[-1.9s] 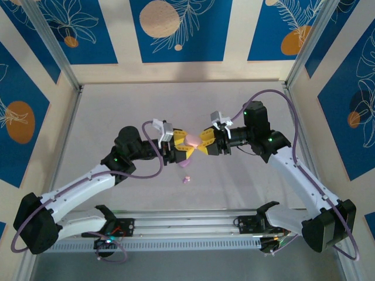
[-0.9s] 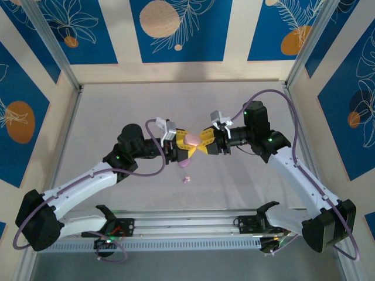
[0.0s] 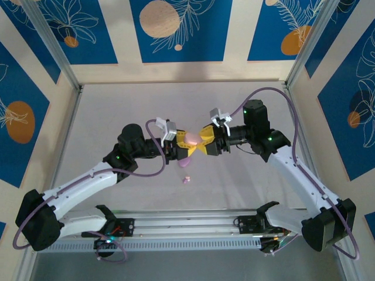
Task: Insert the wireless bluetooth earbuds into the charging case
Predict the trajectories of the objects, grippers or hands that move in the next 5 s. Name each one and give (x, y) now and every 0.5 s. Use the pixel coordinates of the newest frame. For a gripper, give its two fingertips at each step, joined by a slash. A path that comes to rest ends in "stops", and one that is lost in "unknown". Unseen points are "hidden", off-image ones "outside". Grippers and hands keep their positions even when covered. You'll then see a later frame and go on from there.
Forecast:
robot's left gripper: (194, 140)/(196, 147) (196, 142)/(197, 149) (197, 141)/(198, 148) (197, 143)/(198, 150) (198, 143)/(199, 154) (198, 143)/(200, 155) (198, 143)/(200, 154) stops
robot's right gripper: (198, 146)/(198, 137) (198, 137)/(199, 129) (197, 135)/(197, 129) (197, 136)/(197, 132) (197, 138)/(197, 135) (194, 139)/(194, 137) (195, 138)/(195, 135) stops

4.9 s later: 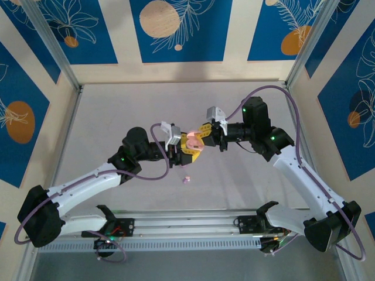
pink charging case: (195, 141) (195, 140) (194, 139) (186, 138) (182, 136) stops
robot's left gripper: (198, 142)/(199, 152) (198, 143)/(199, 151) (197, 142)/(198, 150) (189, 141)/(191, 149) (184, 138)/(187, 146) stops
robot's right gripper: (196, 137)/(196, 134) (196, 137)/(196, 133) (198, 133)/(201, 121) (217, 108)/(222, 109) (192, 131)/(197, 131) (183, 137)/(188, 137) (185, 140)/(190, 139) (187, 142)/(192, 141) stops

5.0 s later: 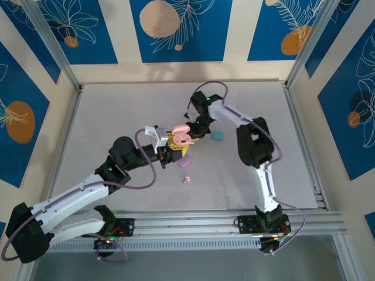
pink charging case: (182, 135) (173, 133) (171, 132) (174, 133) (176, 130) stops
pink earbud: (192, 143) (196, 133) (197, 128) (197, 127) (191, 129) (181, 131) (175, 132) stops
robot's left gripper: (184, 137)/(187, 145) (175, 134)/(179, 141) (171, 134)/(175, 140) (175, 135)/(179, 141) (178, 132)/(182, 138) (181, 129)/(185, 135) stops
robot's right gripper: (189, 140)/(191, 140) (194, 124)/(195, 126) (195, 122)/(195, 124) (194, 123)/(195, 125) (190, 123)/(191, 125) (179, 129)/(180, 130) (175, 127)/(177, 128) (173, 128)/(175, 128) (172, 129)/(175, 129) (172, 130)/(176, 129) (174, 130)/(178, 129)

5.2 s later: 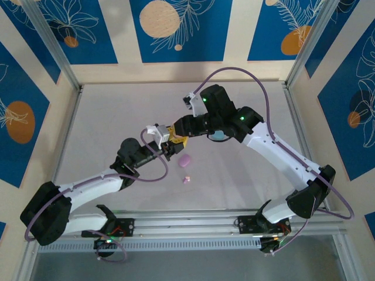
pink charging case: (179, 129) (177, 127) (170, 126) (162, 127) (162, 128) (163, 128) stops
pink earbud: (175, 134) (174, 131) (167, 130) (160, 132) (160, 132) (161, 133) stops
robot's left gripper: (182, 130)/(187, 136) (181, 128)/(186, 135) (172, 125)/(177, 132) (165, 128)/(171, 135) stops
robot's right gripper: (174, 130)/(178, 129) (177, 126)/(182, 125) (209, 128)/(214, 129) (190, 174)/(195, 173) (186, 174)/(192, 173) (185, 175)/(190, 173) (185, 177)/(190, 175) (188, 175)/(192, 174) (188, 176)/(193, 175) stops

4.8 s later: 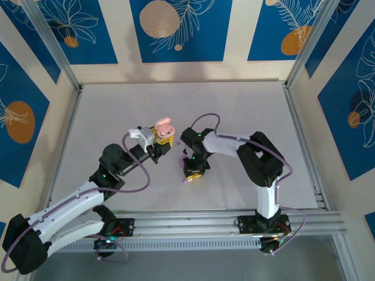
pink charging case: (165, 128) (167, 129) (172, 133) (178, 137) stops
pink earbud: (162, 133) (165, 134) (169, 137) (175, 141) stops
pink earbud: (189, 180) (195, 170) (201, 154) (197, 142) (190, 140) (187, 141) (185, 142) (184, 143) (184, 142) stops
robot's left gripper: (167, 129)/(172, 135) (167, 129)/(173, 135) (173, 134)/(178, 140) (179, 139)/(184, 146) (181, 140)/(186, 147) stops
robot's right gripper: (189, 178)/(193, 177) (192, 174)/(196, 174) (201, 151)/(204, 151) (199, 137)/(202, 137) (191, 138)/(194, 137) (189, 138)/(192, 137) (186, 139)/(190, 137) (184, 140)/(189, 138) (186, 139)/(191, 137) (185, 140)/(189, 138) (190, 135)/(195, 133)

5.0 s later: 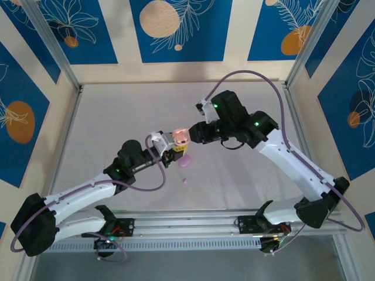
pink charging case: (181, 137) (183, 138) (185, 138) (186, 137) (188, 135) (199, 133) (201, 140) (199, 140) (202, 141) hidden hidden
robot's left gripper: (182, 138)/(186, 145) (185, 139)/(189, 147) (186, 137)/(190, 144) (188, 135)/(192, 142) (188, 134)/(193, 144) (179, 128)/(188, 140) (170, 130)/(181, 141) (168, 130)/(179, 141) (168, 131)/(179, 141) (157, 126)/(170, 135) (150, 126)/(164, 133)
robot's right gripper: (190, 135)/(195, 133) (187, 122)/(193, 124) (182, 131)/(188, 133) (184, 138)/(187, 141) (187, 136)/(188, 139) (202, 132)/(204, 135) (201, 140)/(204, 144) (196, 137)/(199, 140) (203, 138)/(211, 142) (191, 146)/(200, 149) (183, 156)/(195, 159)

